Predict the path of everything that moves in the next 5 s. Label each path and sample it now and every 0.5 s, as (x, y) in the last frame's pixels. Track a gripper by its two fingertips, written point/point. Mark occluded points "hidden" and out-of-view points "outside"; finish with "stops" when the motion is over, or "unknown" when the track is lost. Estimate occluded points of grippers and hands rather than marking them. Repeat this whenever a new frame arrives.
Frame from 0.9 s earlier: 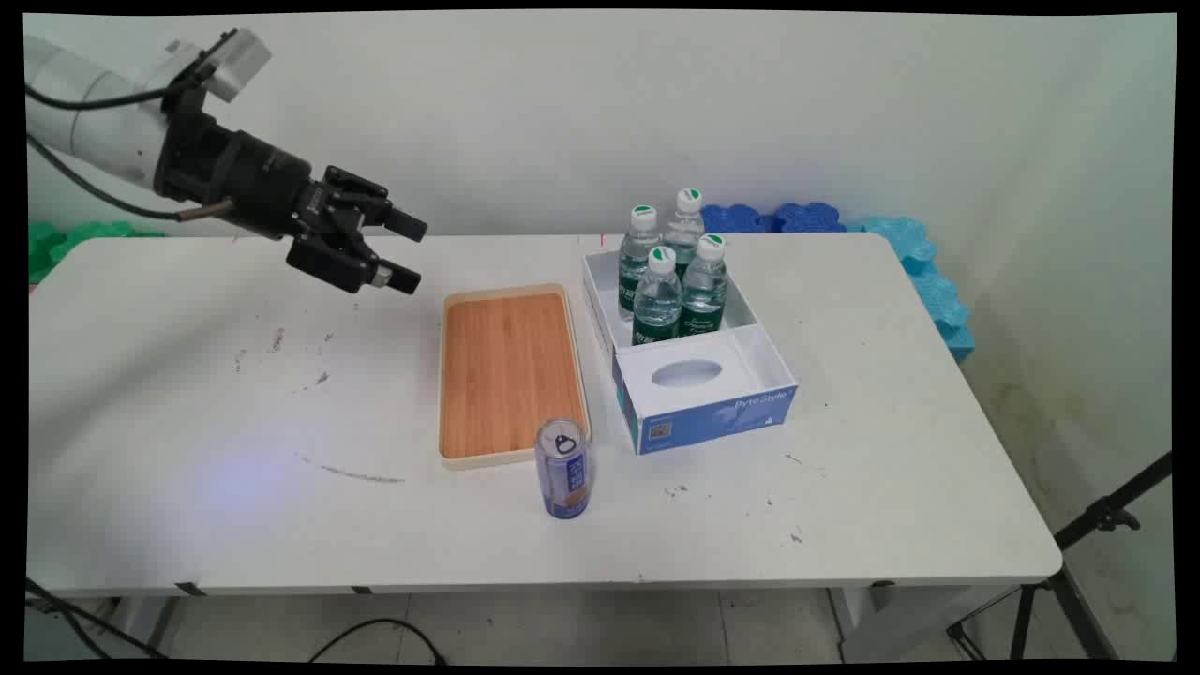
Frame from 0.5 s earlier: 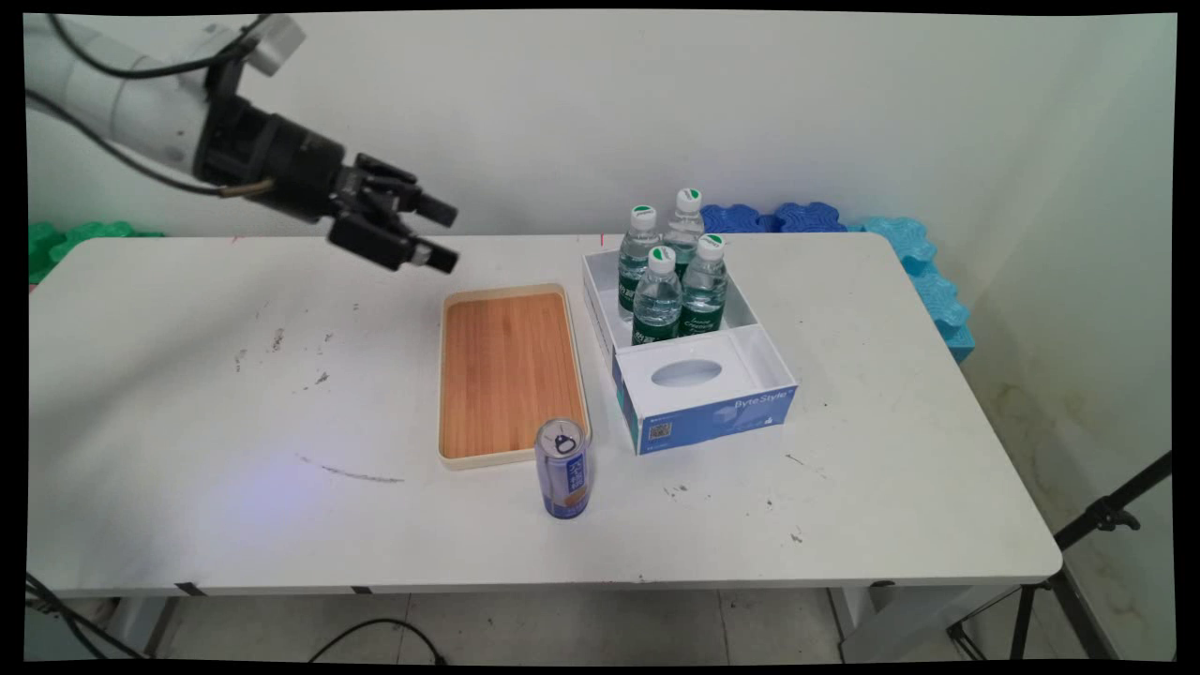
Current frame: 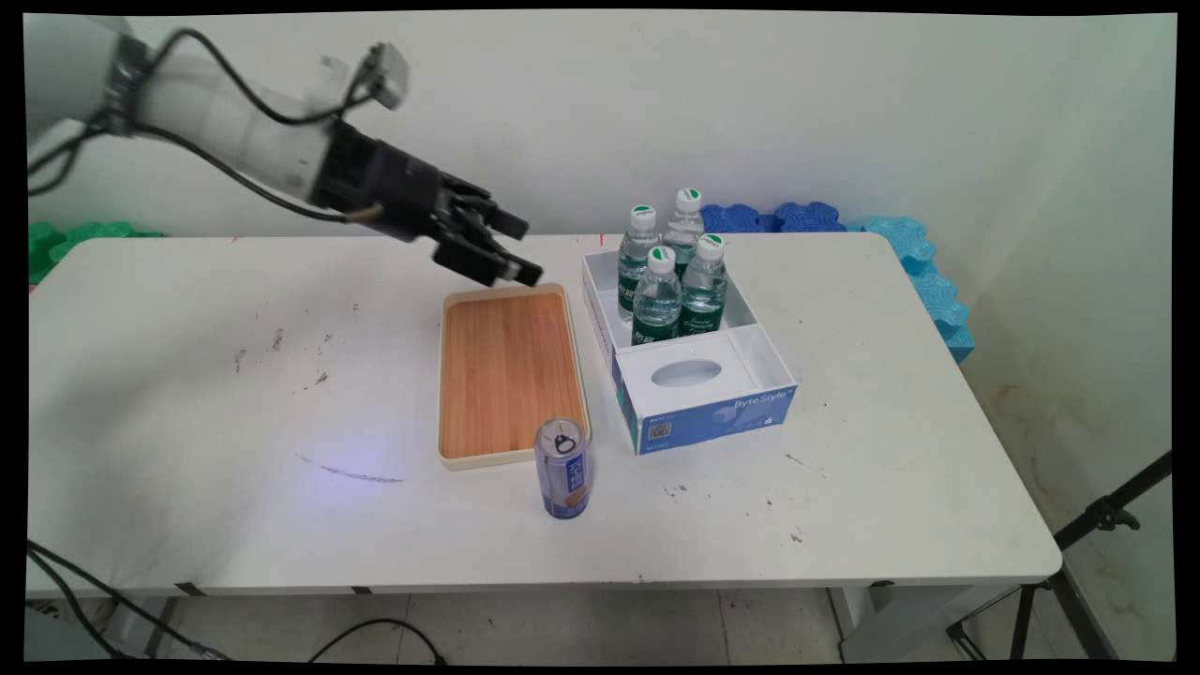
water bottle with green label: (656, 311) (656, 311) (656, 311) (656, 311) (656, 311) (647, 293) (637, 272) (627, 251) (548, 244) (499, 300) (503, 347)
gripper: (538, 276)/(525, 231) (594, 310)/(576, 261) (623, 319)/(602, 271) (645, 321)/(621, 275) (660, 324)/(637, 284) (652, 305)/(632, 268) (642, 283)/(623, 248) (631, 260)/(614, 228) (546, 259)/(539, 225) (493, 316)/(492, 277) (499, 360)/(499, 326)

